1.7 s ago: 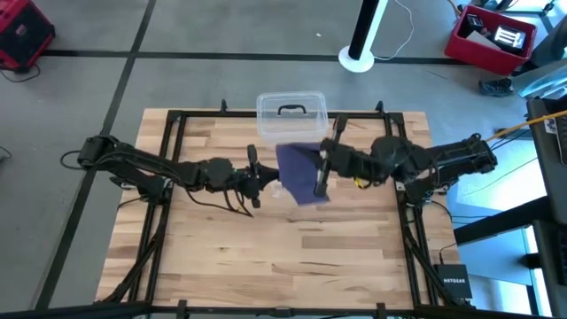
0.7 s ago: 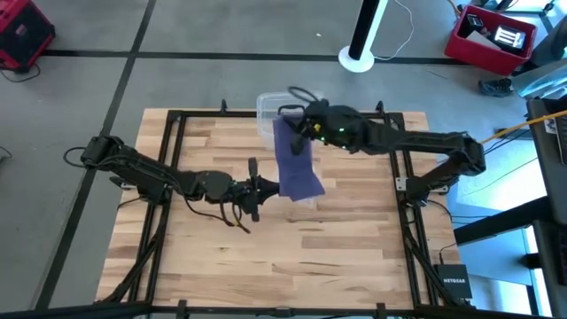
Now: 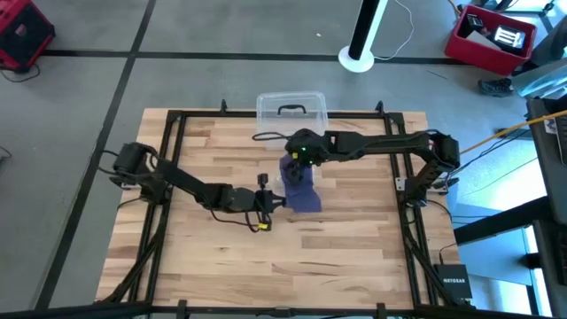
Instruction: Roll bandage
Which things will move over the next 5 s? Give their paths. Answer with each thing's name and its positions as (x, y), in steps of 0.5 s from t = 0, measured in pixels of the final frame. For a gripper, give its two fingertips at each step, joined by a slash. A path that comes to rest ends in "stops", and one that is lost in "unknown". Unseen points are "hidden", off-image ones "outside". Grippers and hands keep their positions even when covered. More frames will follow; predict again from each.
purple cloth bandage: (299, 185) (299, 190) (298, 194) (297, 198) (302, 198) (304, 205) (302, 209) (301, 209) (303, 206) stops
robot's left gripper: (289, 201)/(289, 202) (290, 203)/(290, 204) (290, 202)/(290, 202) (290, 202)/(290, 202) (290, 202)/(290, 203) (289, 212)/(289, 213) (288, 212)/(288, 213) (288, 212)/(288, 213) (287, 216)/(287, 216) (288, 235)/(288, 236) (278, 217)/(278, 218)
robot's right gripper: (283, 167)/(291, 153) (290, 180)/(296, 167) (320, 195)/(322, 179) (319, 211)/(319, 200) (322, 202)/(322, 201) (316, 163)/(316, 162) (331, 215)/(331, 201) (321, 224)/(320, 216) (317, 191)/(317, 190) (325, 173)/(328, 167) (335, 183)/(340, 167)

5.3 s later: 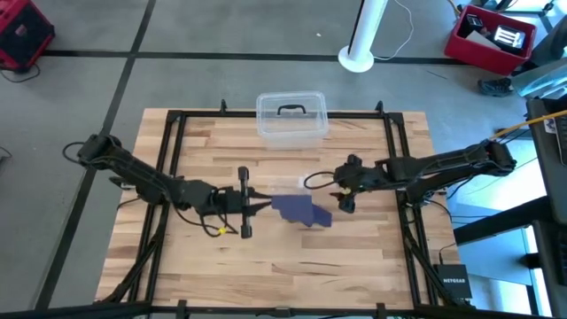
purple cloth bandage: (300, 210) (300, 202) (302, 202) (302, 203) (304, 197) (304, 195) (301, 190) (297, 185) stops
robot's left gripper: (278, 198)/(278, 199) (282, 181)/(282, 181) (285, 180)/(285, 180) (285, 181)/(285, 182) (285, 177)/(285, 178) (285, 174)/(285, 175) (278, 173)/(278, 175) (275, 152)/(275, 153) (276, 155)/(276, 155) (276, 150)/(276, 150) (280, 155)/(280, 155)
robot's right gripper: (329, 194)/(333, 178) (315, 205)/(316, 187) (311, 206)/(313, 190) (308, 207)/(309, 191) (308, 211)/(308, 194) (300, 203)/(302, 192) (298, 200)/(298, 199) (297, 205)/(297, 205) stops

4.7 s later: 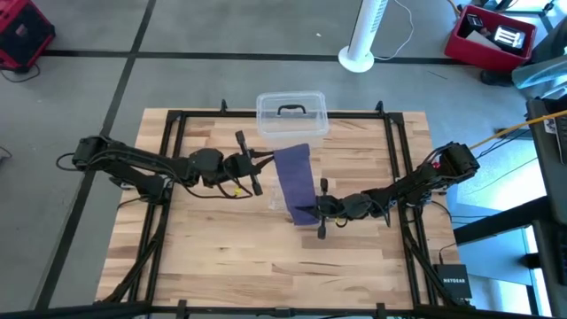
robot's left gripper: (279, 153)/(279, 153) (276, 152)/(276, 152) (276, 166)/(276, 166) (279, 187)/(279, 187) (283, 195)/(283, 195) (283, 199)/(283, 199) (282, 201)/(283, 202) stops
robot's right gripper: (296, 207)/(296, 207) (293, 216)/(293, 216) (285, 194)/(285, 194) (276, 152)/(276, 152) (277, 162)/(283, 153) (277, 177)/(285, 162) (281, 180)/(288, 165) (292, 187)/(297, 170) (303, 193)/(308, 176) (306, 217)/(306, 199) (301, 221)/(302, 203)

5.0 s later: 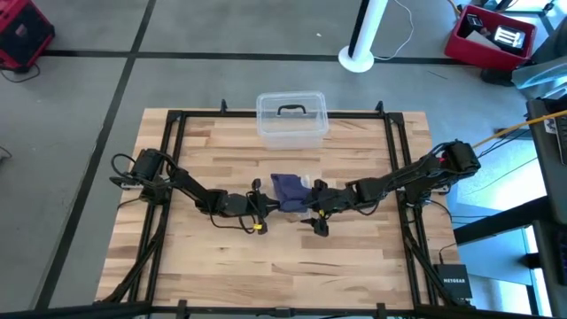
purple cloth bandage: (291, 192) (290, 194) (291, 199) (292, 206) (294, 201) (286, 194) (287, 183) (288, 188) (288, 193) stops
clear plastic bag: (290, 198) (290, 199) (292, 215) (294, 237) stops
robot's left gripper: (283, 205)/(283, 205) (283, 205)/(283, 205) (282, 206)/(282, 206) (279, 203)/(279, 204) (279, 193)/(279, 194) (274, 187)/(274, 188) (276, 173)/(276, 174) (276, 177)/(276, 178) (276, 178)/(276, 178) (270, 203)/(270, 203) (265, 192)/(265, 193)
robot's right gripper: (301, 221)/(302, 203) (297, 218)/(297, 201) (303, 213)/(303, 200) (306, 213)/(306, 200) (311, 208)/(311, 194) (309, 206)/(310, 192) (304, 191)/(307, 179) (305, 195)/(307, 182) (303, 191)/(303, 188) (310, 184)/(310, 184) (311, 183)/(312, 182)

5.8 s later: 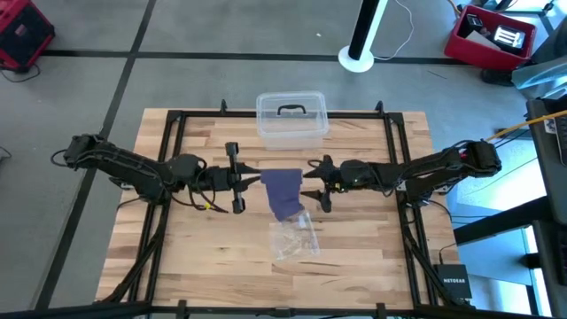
purple cloth bandage: (283, 191) (284, 187) (283, 184) (281, 181) (280, 178) (280, 180) (278, 176) (272, 165) (270, 172) (271, 172) (274, 161)
robot's left gripper: (268, 172)/(268, 173) (269, 169)/(269, 170) (269, 169)/(269, 170) (264, 163)/(264, 164) (265, 169)/(265, 170) (265, 164)/(265, 165) (263, 163)/(263, 164) (245, 131)/(246, 132) (249, 127)/(249, 127) (254, 149)/(254, 150) (262, 190)/(262, 190)
robot's right gripper: (301, 192)/(302, 177) (295, 196)/(295, 179) (301, 197)/(302, 182) (298, 195)/(299, 178) (293, 200)/(295, 184) (289, 195)/(290, 181) (283, 195)/(283, 190) (283, 206)/(283, 206) (274, 218)/(274, 218) (270, 185)/(270, 185) (272, 121)/(272, 121)

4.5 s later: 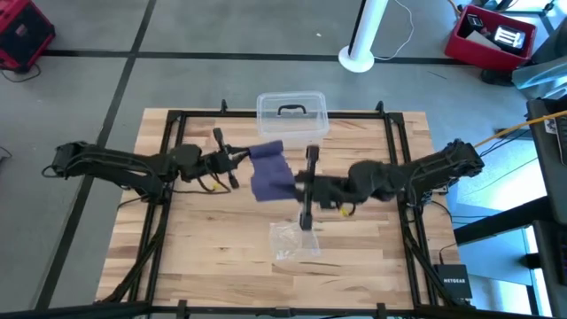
purple cloth bandage: (271, 172) (274, 161) (279, 168) (283, 174) (287, 183) (286, 185) (281, 192) (290, 190) (288, 181) (287, 175) (288, 175)
robot's left gripper: (254, 149)/(254, 150) (262, 190)/(262, 190) (262, 193)/(262, 193) (269, 198)/(269, 198) (270, 198)/(270, 198) (270, 200)/(270, 200) (270, 200)/(270, 200) (271, 168)/(271, 168) stops
robot's right gripper: (270, 185)/(270, 185) (272, 121)/(272, 121) (280, 136)/(280, 135) (279, 157)/(287, 143) (288, 169)/(298, 159) (289, 167)/(301, 157) (301, 169)/(314, 157) (317, 170)/(324, 149) (310, 178)/(316, 157) (304, 192)/(307, 170) (303, 193)/(303, 180)

